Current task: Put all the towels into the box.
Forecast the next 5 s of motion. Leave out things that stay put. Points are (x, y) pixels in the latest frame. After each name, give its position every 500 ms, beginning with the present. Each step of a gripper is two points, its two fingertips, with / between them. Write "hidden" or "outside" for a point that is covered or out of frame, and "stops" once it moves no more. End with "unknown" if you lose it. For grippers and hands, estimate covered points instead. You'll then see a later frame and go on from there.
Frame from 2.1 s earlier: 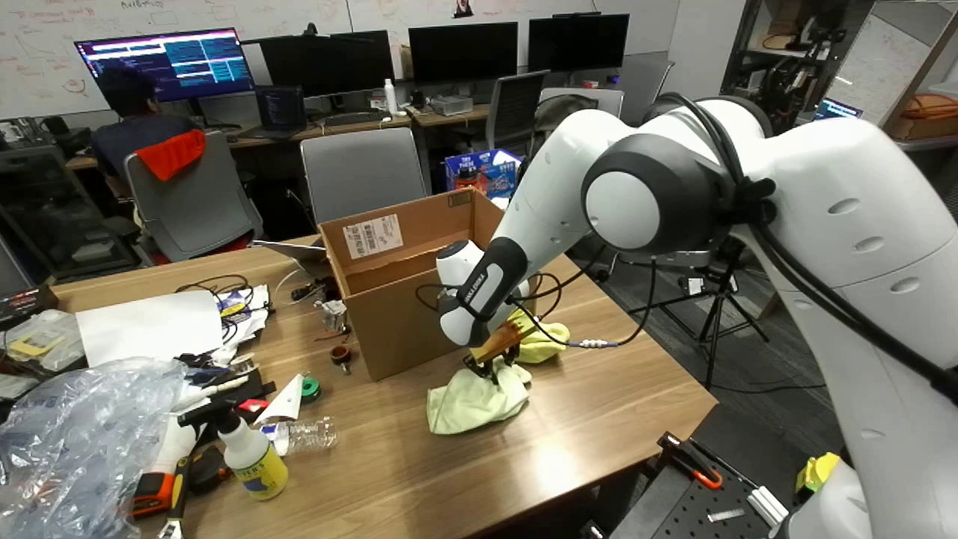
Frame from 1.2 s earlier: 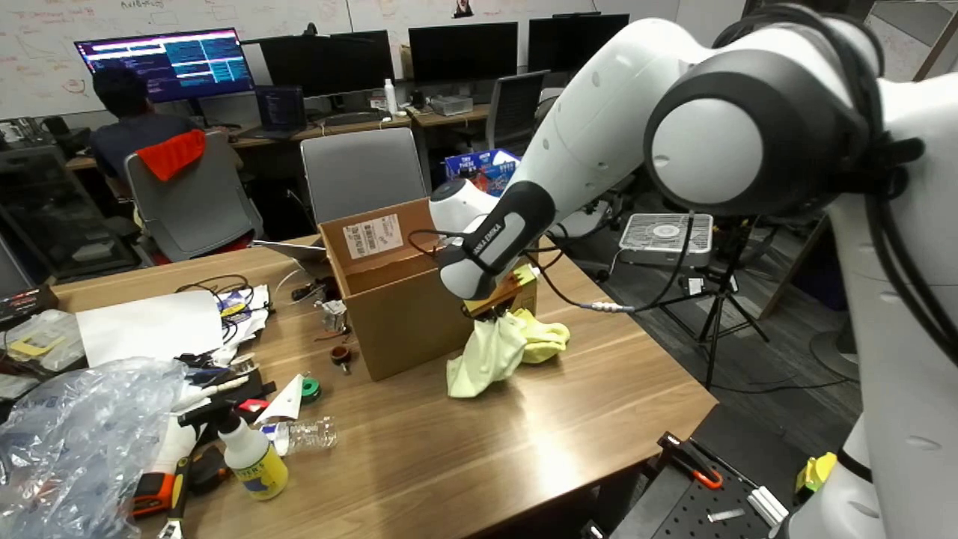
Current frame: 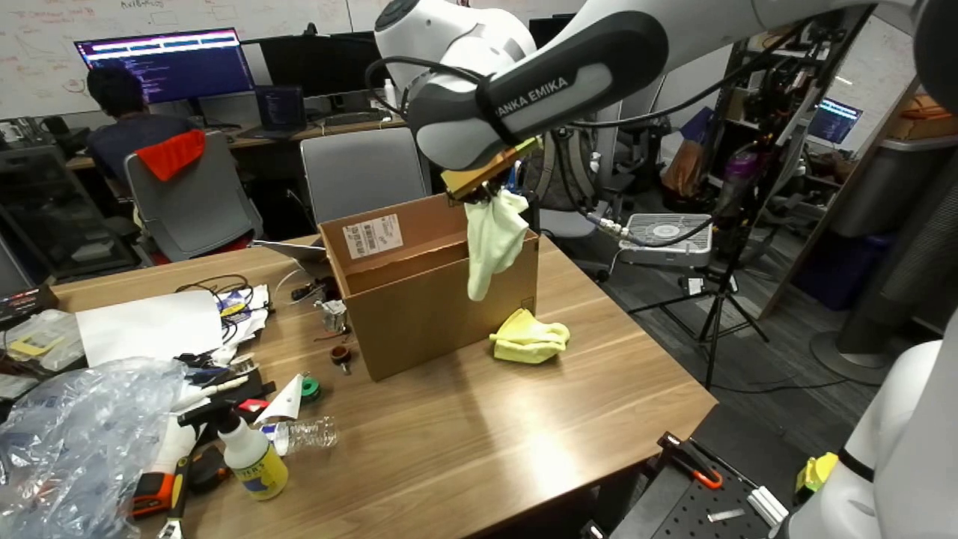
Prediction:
pale green towel: (494, 241) (475, 207) (458, 201) (450, 218) (452, 259) (449, 286) stops
gripper: (498, 203)/(494, 205) (478, 166)/(475, 169) (458, 161)/(455, 164) (452, 177)/(447, 180) (469, 175)/(448, 195) (490, 167)/(459, 196) (530, 170)/(495, 200) (573, 204)/(532, 231) (594, 255)/(552, 279) (589, 289)/(548, 309) (576, 306)/(537, 322)

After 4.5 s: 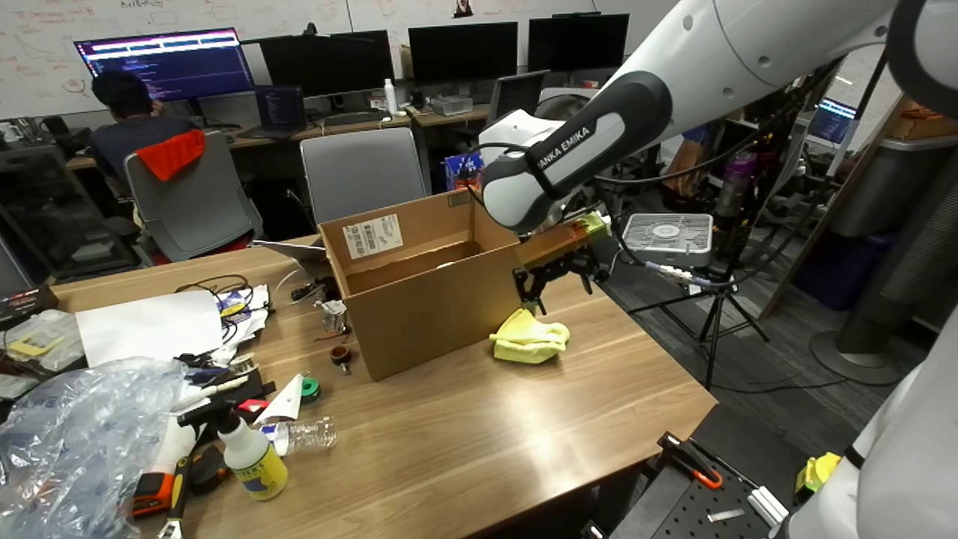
gripper: (589, 291)/(547, 310) (576, 307)/(536, 323) (572, 314)/(534, 328) (574, 318)/(537, 332) (567, 325)/(533, 340) (557, 330)/(526, 347) (561, 318)/(532, 334) (565, 314)/(535, 329) (562, 329)/(533, 346) (566, 341)/(538, 358) (569, 349)/(542, 366)

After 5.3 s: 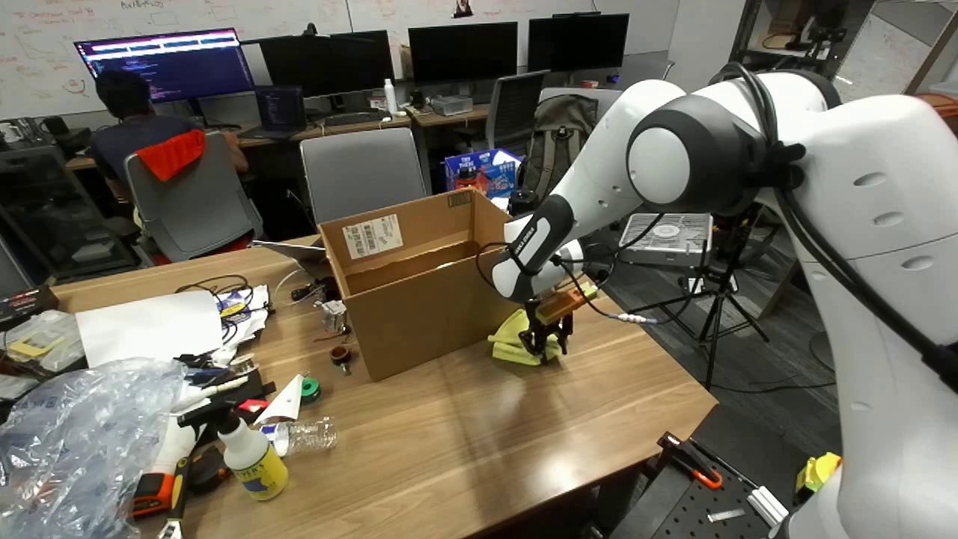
yellow towel: (525, 340) (525, 338) (525, 332) (519, 306) (506, 256) (491, 218) (471, 198) (461, 197) (452, 198) (442, 275) (442, 280)
gripper: (564, 352)/(547, 364) (555, 354)/(552, 356) (552, 345)/(549, 346) (539, 300)/(537, 301) (524, 240)/(521, 241) (512, 189)/(509, 191) (490, 168)/(486, 171) (479, 175)/(476, 178) (470, 178)/(467, 180) (476, 166)/(457, 182) (494, 157)/(462, 185)

